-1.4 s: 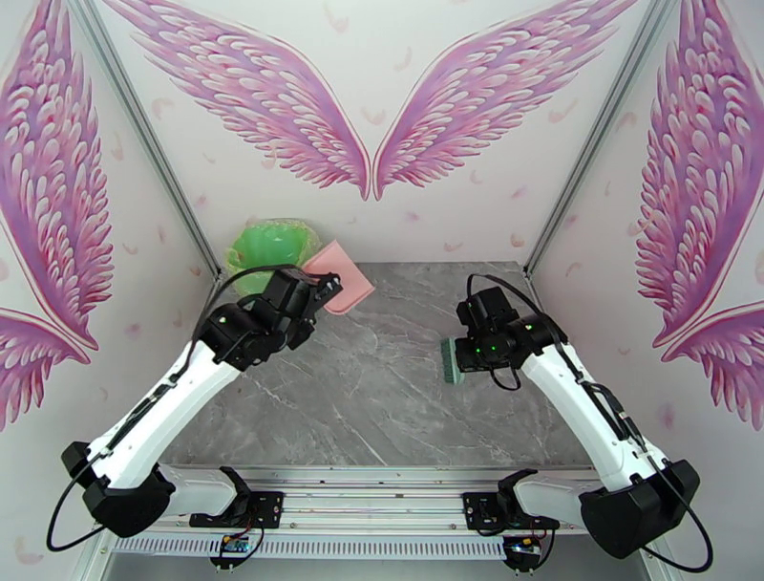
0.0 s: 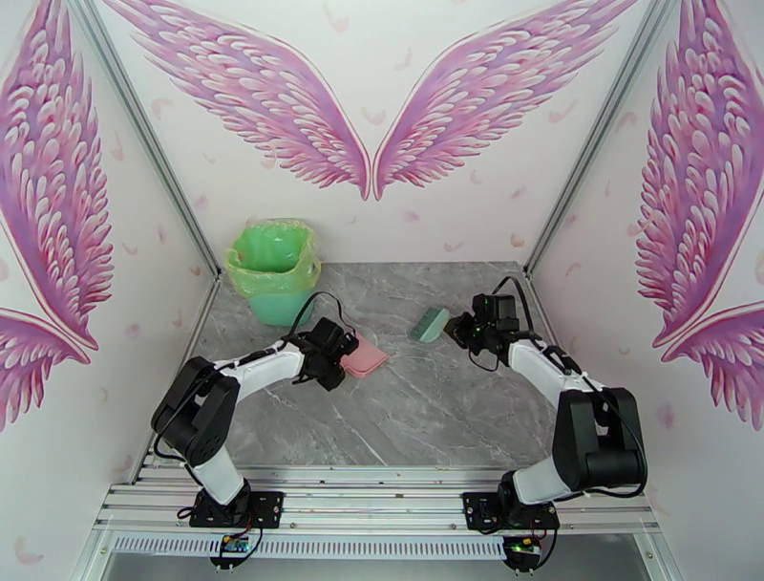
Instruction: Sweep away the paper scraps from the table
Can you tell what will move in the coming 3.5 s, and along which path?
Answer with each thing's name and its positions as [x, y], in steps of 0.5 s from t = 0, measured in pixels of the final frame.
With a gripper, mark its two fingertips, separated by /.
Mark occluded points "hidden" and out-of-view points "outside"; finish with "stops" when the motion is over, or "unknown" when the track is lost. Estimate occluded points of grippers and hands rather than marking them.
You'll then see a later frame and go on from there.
green hand brush: [434, 325] [433, 333] [432, 341] [430, 347] stops
left gripper: [333, 367]/[340, 374] [328, 363]/[345, 378] [312, 356]/[338, 373] [280, 347]/[313, 356] [248, 346]/[290, 348] [230, 343]/[278, 341] [227, 338]/[276, 335] [226, 338]/[273, 335]
right gripper: [446, 331]/[449, 324] [445, 344]/[451, 331] [447, 353]/[458, 338] [455, 356]/[472, 343] [470, 346]/[504, 339] [478, 340]/[525, 344] [469, 339]/[517, 346] [455, 334]/[503, 335]

